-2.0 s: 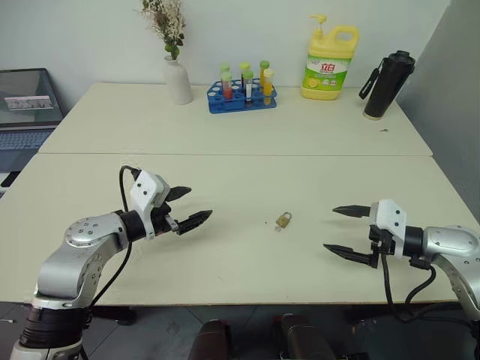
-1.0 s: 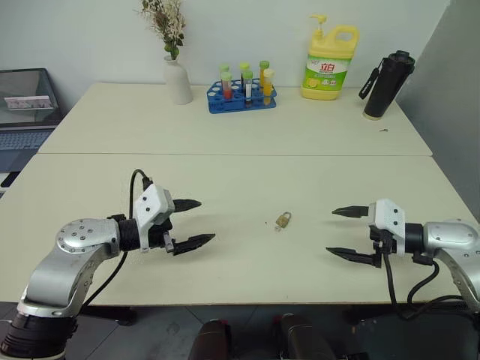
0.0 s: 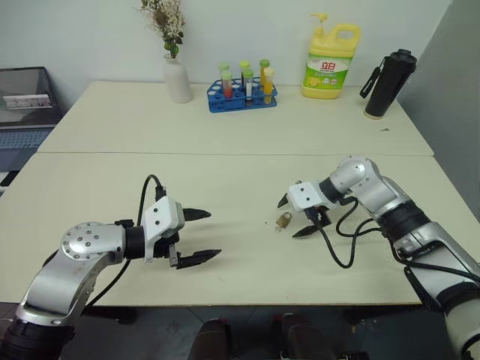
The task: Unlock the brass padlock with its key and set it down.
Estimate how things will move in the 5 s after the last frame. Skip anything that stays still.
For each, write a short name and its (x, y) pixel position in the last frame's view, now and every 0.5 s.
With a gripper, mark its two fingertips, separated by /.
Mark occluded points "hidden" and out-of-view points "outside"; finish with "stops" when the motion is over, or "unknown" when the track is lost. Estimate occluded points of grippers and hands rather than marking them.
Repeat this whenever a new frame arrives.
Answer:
brass padlock: (283, 220) (283, 220) (287, 220) (302, 224) (305, 220) (305, 220) (307, 220) (305, 215) (294, 195) (278, 187) (273, 186)
small silver key: (278, 228) (278, 228) (279, 226) (293, 224) (293, 218) (293, 218) (295, 218) (294, 214) (281, 196) (266, 187) (261, 187)
left gripper: (211, 214)/(221, 250) (211, 218)/(221, 254) (212, 219)/(221, 256) (215, 217)/(224, 253) (220, 214)/(229, 249) (222, 215)/(230, 251) (221, 218)/(229, 253) (222, 210)/(232, 243) (230, 185)/(246, 210) (251, 176)/(266, 199) (255, 176)/(267, 194)
right gripper: (277, 208)/(292, 237) (275, 216)/(287, 231) (281, 218)/(288, 227) (300, 218)/(300, 230) (304, 210)/(298, 227) (304, 209)/(296, 229) (305, 210)/(299, 229) (299, 210)/(299, 219) (288, 188)/(289, 201) (273, 180)/(274, 193) (268, 179)/(270, 192)

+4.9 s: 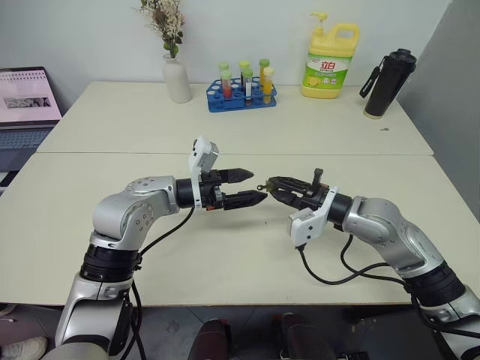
left gripper: (254, 175)/(268, 195) (259, 183)/(263, 191) (262, 186)/(262, 189) (260, 181)/(265, 191) (262, 185)/(264, 190) (263, 186)/(263, 188) (263, 184)/(266, 191) (263, 181)/(269, 195) (263, 178)/(273, 198) (265, 177)/(273, 190) (271, 177)/(276, 185)

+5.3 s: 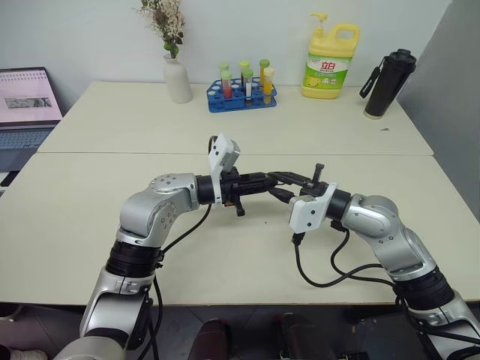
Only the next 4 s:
brass padlock: (273, 181) (274, 178) (276, 184) (275, 194) (274, 199) (271, 206) (265, 217) (257, 216) (257, 216)
small silver key: (259, 181) (261, 178) (262, 184) (262, 190) (261, 194) (258, 203) (254, 216) (247, 220) (247, 220)
left gripper: (275, 177)/(277, 182) (274, 174)/(277, 179) (274, 180)/(278, 187) (274, 187)/(278, 195) (273, 191)/(278, 199) (270, 199)/(275, 206) (267, 211)/(270, 216) (255, 198)/(268, 213) (215, 194)/(228, 221)
right gripper: (268, 173)/(267, 188) (293, 189)/(292, 196) (290, 188)/(291, 191) (283, 191)/(284, 194) (284, 204)/(285, 207) (289, 208)/(287, 223) (293, 205)/(289, 241) (296, 207)/(291, 241) (299, 210)/(293, 244)

